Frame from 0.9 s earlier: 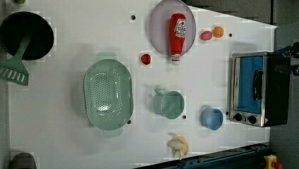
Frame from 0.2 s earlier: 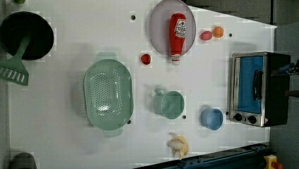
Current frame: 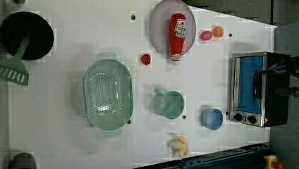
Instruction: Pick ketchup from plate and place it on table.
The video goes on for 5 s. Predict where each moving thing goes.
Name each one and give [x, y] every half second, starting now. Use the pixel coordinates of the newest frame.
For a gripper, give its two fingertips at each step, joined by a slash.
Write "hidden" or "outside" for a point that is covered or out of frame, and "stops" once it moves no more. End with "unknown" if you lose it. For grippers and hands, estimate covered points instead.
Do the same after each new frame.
red ketchup bottle: [177, 36] [177, 36] [177, 36] [176, 35] [175, 34] [175, 32] [178, 28] [192, 29] [219, 29] [215, 57] [211, 85]
black robot gripper: [260, 73]/[276, 92] [217, 64]/[234, 77] [196, 55]/[213, 62] [185, 49]/[201, 55] [175, 44]/[189, 48] [167, 39]/[180, 41] [170, 35]/[183, 37] [183, 34]/[196, 36] [208, 33]/[224, 37] [205, 60]/[220, 64] [202, 87]/[217, 91]

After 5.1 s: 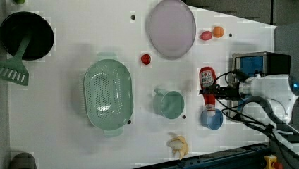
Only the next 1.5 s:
red ketchup bottle: [208, 89] [203, 91] [198, 92] [193, 94]
black robot gripper: [199, 91]/[214, 95] [215, 80]/[228, 88] [231, 68]/[243, 82] [245, 58]/[256, 76]

